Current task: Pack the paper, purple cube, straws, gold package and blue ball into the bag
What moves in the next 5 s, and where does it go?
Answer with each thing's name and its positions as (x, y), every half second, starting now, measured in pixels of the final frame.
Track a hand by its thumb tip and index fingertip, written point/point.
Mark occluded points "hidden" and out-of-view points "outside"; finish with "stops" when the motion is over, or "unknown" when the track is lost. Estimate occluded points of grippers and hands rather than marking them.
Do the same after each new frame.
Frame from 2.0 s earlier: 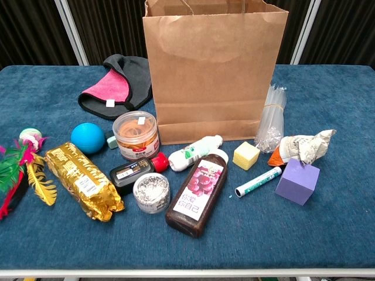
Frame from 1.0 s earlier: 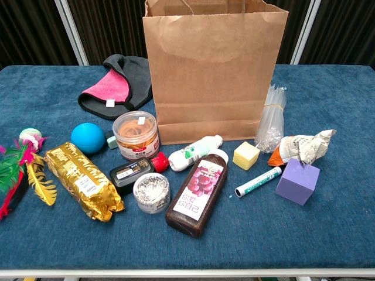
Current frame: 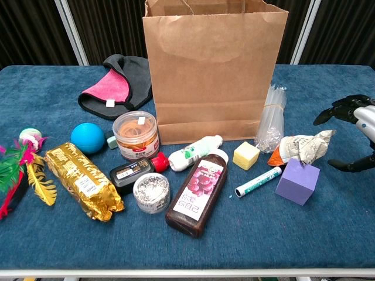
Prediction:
crumpled paper: (302, 148) (300, 147) (327, 124) hidden hidden hidden hidden hidden hidden hidden hidden
right robot hand: (329, 162)/(315, 123) (317, 153)/(310, 135) (339, 128)/(337, 112) outside outside outside outside outside (348, 173)/(319, 133) (322, 200)/(285, 155) (312, 202)/(279, 160)

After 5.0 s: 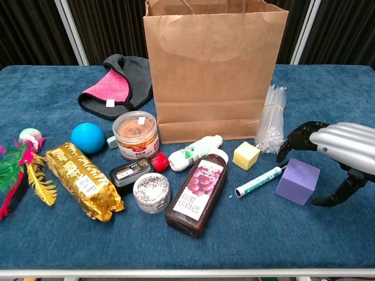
purple cube: (298, 181) (298, 181) (297, 169) (303, 126) hidden (183, 2) hidden hidden hidden hidden hidden
right robot hand: (312, 202)/(279, 160) (309, 199)/(276, 161) (305, 185)/(282, 155) (311, 145)/(287, 112) outside (196, 16)/(170, 3) (200, 6)/(170, 0) outside outside (307, 118)/(275, 79) (289, 126)/(267, 89)

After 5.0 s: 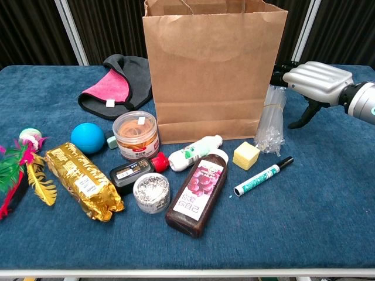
bundle of clear straws: (272, 120) (272, 122) (281, 108) (316, 48) (325, 0) hidden hidden (214, 5) (224, 10) (245, 18) (252, 26)
right robot hand: (289, 126)/(267, 89) (281, 133)/(264, 102) (285, 114)/(274, 100) (317, 89)/(303, 69) outside outside outside outside outside outside outside

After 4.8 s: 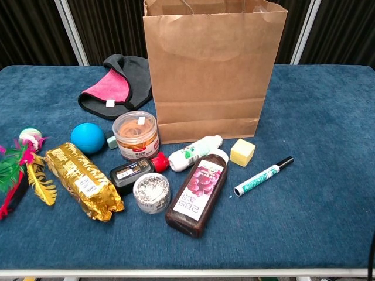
gold foil package: (84, 181) (84, 181) (84, 181) (84, 181) (84, 181) (84, 181) (82, 182) (76, 179) (60, 141) (25, 16) hidden
left robot hand: outside outside outside (12, 167)/(41, 123) (33, 193)/(86, 153) (47, 191)/(97, 163) (58, 192)/(96, 170) (60, 184)/(89, 167) (43, 146)/(71, 126) (12, 26)/(32, 0) outside

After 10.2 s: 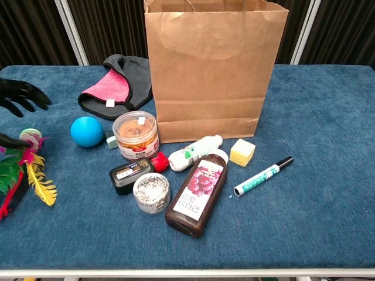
blue ball: (87, 131) (87, 131) (87, 131) (88, 132) (88, 132) (88, 132) (89, 132) (87, 128) (63, 90) (59, 0) hidden
left robot hand: (29, 145)/(47, 108) (64, 140)/(79, 106) (95, 142)/(108, 109) (99, 140)/(112, 108) (86, 149)/(107, 111) (88, 152)/(107, 120) (94, 144)/(105, 124) (93, 141)/(103, 119) (70, 104)/(80, 83) (63, 13)/(76, 0) outside

